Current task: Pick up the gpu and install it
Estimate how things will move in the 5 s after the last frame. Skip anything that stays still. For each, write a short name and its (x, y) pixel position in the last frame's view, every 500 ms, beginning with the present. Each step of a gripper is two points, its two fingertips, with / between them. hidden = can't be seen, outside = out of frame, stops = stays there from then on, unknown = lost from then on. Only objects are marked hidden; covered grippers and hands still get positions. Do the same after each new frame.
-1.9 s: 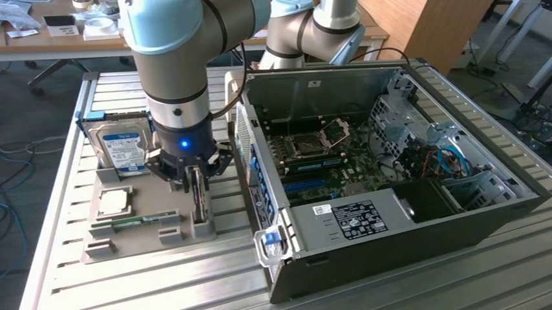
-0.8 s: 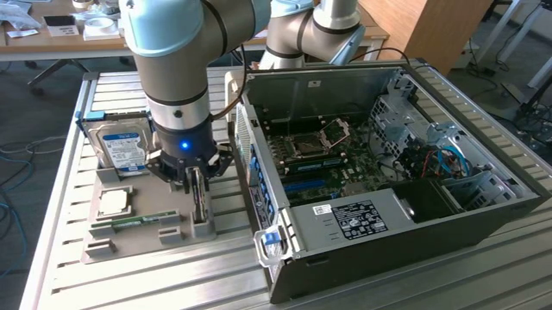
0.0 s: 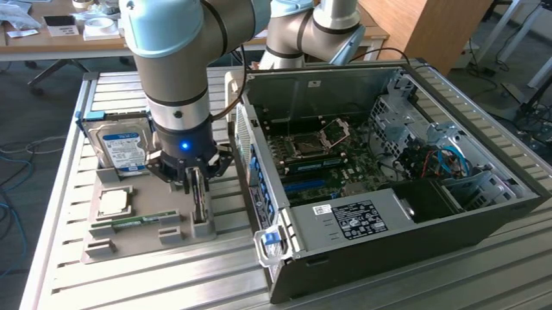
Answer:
graphics card: (199, 191) (199, 191) (199, 191) (199, 190) (198, 189) (198, 187) (198, 185) (196, 179) (195, 171) (193, 163) (192, 155)
gripper: (207, 188)/(189, 190) (207, 188)/(190, 190) (203, 189)/(194, 190) (203, 189)/(194, 190) (203, 189)/(193, 190) (203, 189)/(193, 190) (202, 184)/(193, 186) (201, 178)/(191, 180) (201, 172)/(190, 173) (199, 163)/(189, 165) (198, 154)/(187, 155)

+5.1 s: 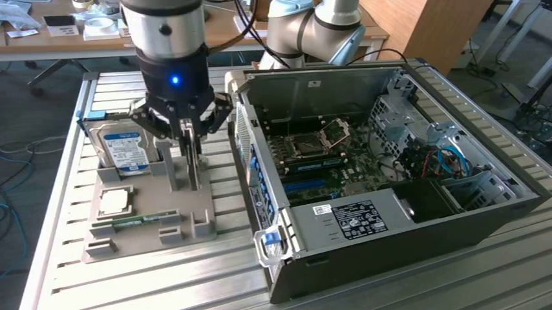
graphics card: (191, 153) (190, 143) (189, 132) (187, 123) (186, 117) (185, 113) (185, 109) (184, 106) (187, 103) (194, 102) (201, 101)
gripper: (198, 152)/(187, 153) (197, 143)/(185, 144) (195, 134)/(183, 135) (194, 126)/(182, 127) (193, 117)/(180, 118) (192, 110)/(179, 111) (192, 110)/(179, 111) (192, 108)/(179, 110) (193, 108)/(180, 109) (199, 107)/(187, 108) (207, 106)/(194, 107)

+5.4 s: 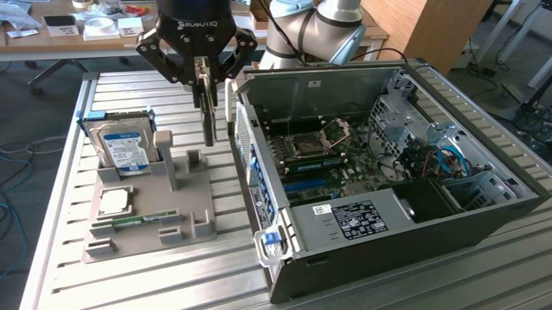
graphics card: (206, 100) (217, 99) (229, 98) (240, 97) (251, 96) (268, 94) (285, 93) (295, 92) (305, 91) (315, 90) (326, 88)
gripper: (212, 104)/(199, 105) (220, 102)/(208, 103) (230, 101)/(218, 102) (242, 99)/(230, 100) (253, 98)/(241, 99) (264, 97)/(252, 98) (285, 94)/(274, 95) (296, 93)/(285, 94) (305, 92)/(295, 93) (316, 91)/(305, 92) (326, 90)/(316, 91)

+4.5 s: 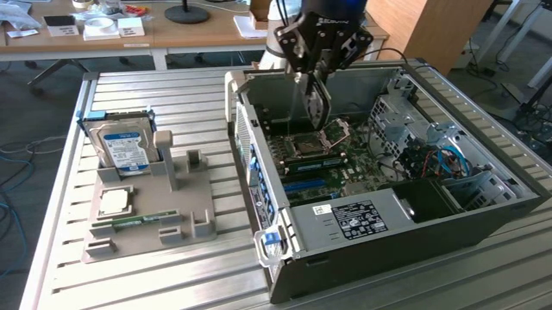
graphics card: (315, 90) (326, 88) (336, 88) (346, 87) (353, 86) (360, 85) (367, 84) (375, 83) (382, 82) (389, 81) (396, 80)
gripper: (316, 91)/(305, 92) (326, 90)/(316, 91) (336, 89)/(326, 89) (346, 88)/(336, 88) (354, 87)/(345, 88) (361, 86)/(352, 87) (369, 86)/(360, 86) (377, 85)/(368, 86) (385, 84)/(376, 85) (393, 83)/(384, 84) (400, 83)/(391, 83)

